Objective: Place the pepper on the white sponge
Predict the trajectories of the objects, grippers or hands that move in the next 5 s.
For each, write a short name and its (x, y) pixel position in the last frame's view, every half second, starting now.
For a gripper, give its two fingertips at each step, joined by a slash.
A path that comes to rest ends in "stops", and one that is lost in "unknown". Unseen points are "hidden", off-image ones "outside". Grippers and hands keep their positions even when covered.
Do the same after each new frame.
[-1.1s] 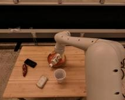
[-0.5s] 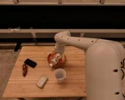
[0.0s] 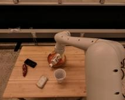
robot's right gripper: (62, 60)/(51, 55) (62, 60)/(51, 55) (62, 60)/(51, 55) (62, 60)/(51, 55) (62, 60)/(51, 55) (61, 61)/(49, 56) (52, 65)/(38, 64) (38, 67)/(23, 71) (34, 68)/(19, 73) (30, 71)/(16, 77) (28, 70)/(14, 76)

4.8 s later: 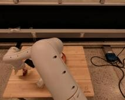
dark red pepper: (25, 70) (25, 70) (25, 70) (26, 70) (37, 73) (45, 77) (45, 79) (44, 82) (42, 83) stops
robot's right gripper: (29, 71)/(15, 77) (28, 69)/(15, 74) (26, 71)/(20, 74) (26, 71)/(25, 71) (36, 73)/(35, 73) (44, 76)/(43, 77) (45, 79)/(44, 80) (43, 82)/(42, 82) (44, 81)/(38, 84) (47, 80)/(33, 87) (47, 80)/(33, 87)

